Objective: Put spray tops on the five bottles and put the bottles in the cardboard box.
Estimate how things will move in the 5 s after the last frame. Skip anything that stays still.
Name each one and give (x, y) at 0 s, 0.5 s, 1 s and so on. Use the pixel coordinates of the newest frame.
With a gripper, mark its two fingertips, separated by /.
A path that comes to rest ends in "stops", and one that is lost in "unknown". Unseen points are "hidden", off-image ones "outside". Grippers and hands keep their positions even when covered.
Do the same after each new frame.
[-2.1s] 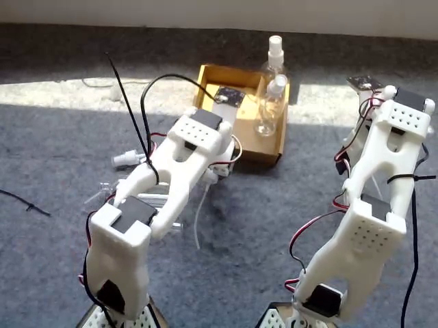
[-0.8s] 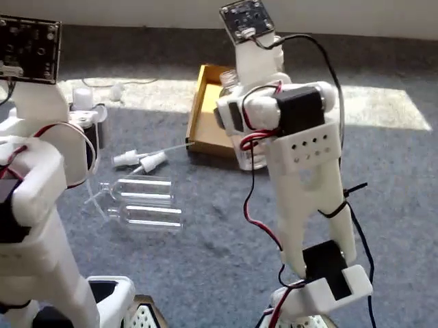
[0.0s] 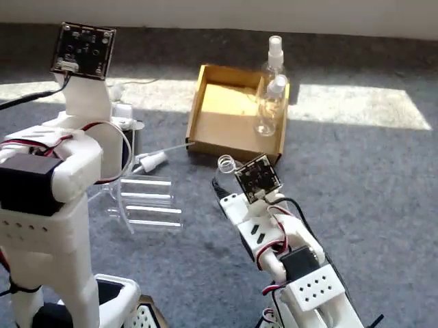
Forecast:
clear plastic bottle: (232, 182) (236, 185) (235, 186) (233, 186) (233, 186) (233, 188) (233, 188) (233, 188) (238, 190) (243, 192) (244, 193)
white spray top with tube: (121, 143) (205, 113) (225, 99) (229, 90) (228, 86) (239, 100) (241, 97) (244, 108) (241, 143) (239, 165) (241, 172)
left gripper: (111, 113)/(131, 116) (199, 86)/(224, 94) (219, 72)/(246, 80) (223, 60)/(250, 69) (223, 57)/(250, 65) (235, 73)/(262, 84) (237, 68)/(263, 79) (242, 83)/(266, 93) (237, 122)/(261, 133) (232, 141)/(262, 158) (225, 137)/(263, 160)
right gripper: (214, 179)/(242, 166) (214, 180)/(245, 164) (212, 179)/(243, 163) (210, 178)/(240, 162) (210, 178)/(240, 163) (211, 181)/(240, 165) (211, 180)/(240, 165) (211, 181)/(240, 166) (217, 183)/(246, 168) (222, 185)/(251, 169) (222, 186)/(252, 169)

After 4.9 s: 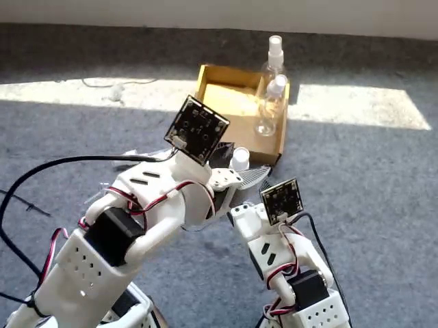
clear plastic bottle: (244, 193) (245, 193) (245, 193) (245, 193) (248, 187) (256, 172) (264, 156) (252, 165) (249, 173) (251, 171) (258, 139)
white spray top with tube: (240, 172) (242, 172) (242, 171) (240, 170) (248, 164) (263, 148) (278, 131) (260, 134) (256, 141) (261, 142) (270, 115)
left gripper: (234, 143)/(271, 168) (208, 128)/(248, 147) (203, 131)/(243, 148) (199, 129)/(238, 145) (204, 135)/(241, 155) (201, 144)/(236, 170) (197, 153)/(230, 184) (213, 163)/(246, 194) (220, 168)/(252, 200) (222, 171)/(253, 203) (219, 171)/(249, 203)
right gripper: (222, 186)/(253, 169) (222, 186)/(252, 170) (223, 185)/(252, 171) (223, 183)/(253, 171) (228, 177)/(259, 166) (240, 157)/(273, 152) (252, 137)/(288, 138) (232, 145)/(272, 147) (228, 154)/(269, 155) (232, 152)/(273, 153) (242, 118)/(281, 117)

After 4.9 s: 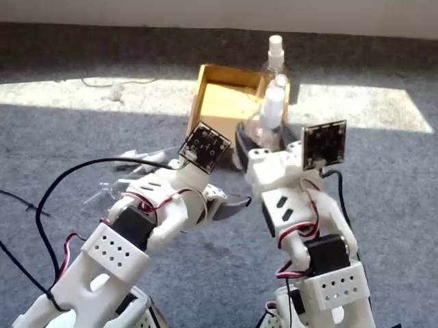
clear plastic bottle: (257, 145) (264, 118) (270, 128) (273, 132) (273, 132) (273, 130) stops
white spray top with tube: (270, 120) (270, 92) (278, 103) (280, 108) (279, 107) (278, 105) (278, 102) (278, 102) (278, 102) (280, 103) (285, 103)
left gripper: (219, 169)/(250, 200) (218, 182)/(245, 215) stops
right gripper: (240, 124)/(281, 123) (247, 95)/(282, 95) (256, 106)/(290, 107) (259, 111)/(291, 112) (258, 111)/(290, 112) (258, 108)/(290, 110) (259, 105)/(291, 107) (259, 105)/(291, 107) (259, 107)/(290, 108) (260, 108)/(292, 109) (263, 107)/(298, 109)

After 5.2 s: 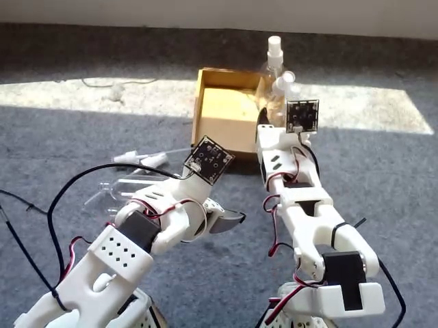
clear plastic bottle: (274, 128) (277, 130) (276, 130) (265, 133) (253, 136) (246, 138) stops
white spray top with tube: (287, 103) (297, 102) (305, 74) hidden hidden hidden (328, 128) stops
clear bottle with spray top: (274, 104) (273, 106) (272, 105) (269, 105) (266, 105) stops
left gripper: (218, 182)/(245, 215) (218, 182)/(245, 215) (218, 182)/(245, 215) (213, 179)/(242, 211) (208, 175)/(239, 207) (205, 174)/(237, 205) (205, 174)/(237, 205) (193, 167)/(228, 196) (177, 159)/(217, 184) (136, 171)/(190, 182) (141, 179)/(190, 195)
right gripper: (264, 107)/(300, 109) (264, 102)/(308, 105) (266, 74)/(316, 79) (272, 60)/(325, 64) (277, 45)/(333, 50) (296, 59)/(351, 64) (336, 119)/(384, 120) (341, 140)/(386, 140) (337, 150)/(381, 152) (318, 182)/(364, 182) (323, 139)/(360, 144)

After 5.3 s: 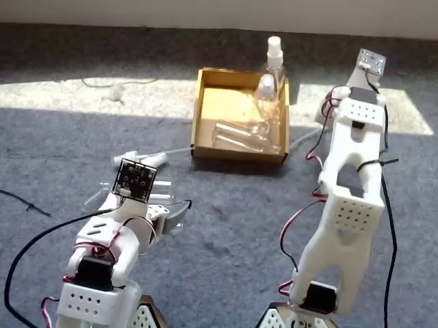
right gripper: (325, 113)/(357, 120) (324, 116)/(344, 122) (335, 123)/(357, 130) (295, 130)/(316, 125) (255, 137)/(275, 119) (215, 143)/(234, 114) (216, 146)/(233, 117) stops

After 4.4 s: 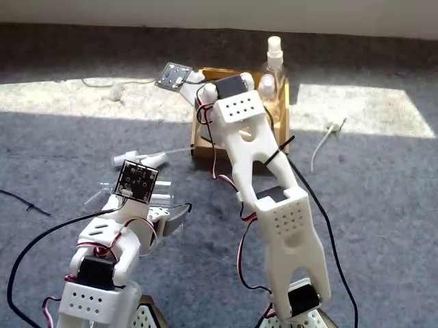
clear plastic bottle: (245, 138) (244, 138) (244, 138) (244, 138) hidden hidden hidden hidden (361, 223) (361, 222) hidden
clear bottle with spray top: (264, 107) (264, 107) (264, 107) (263, 105) (261, 102) (259, 98) stops
right gripper: (217, 146)/(232, 118) (218, 146)/(231, 120) (219, 147)/(230, 122) (219, 141)/(230, 116) (218, 124)/(231, 100) (210, 113)/(226, 90) (260, 155)/(279, 134) (326, 177)/(353, 165) (366, 179)/(391, 185) (373, 175)/(403, 187) (360, 208)/(378, 197)

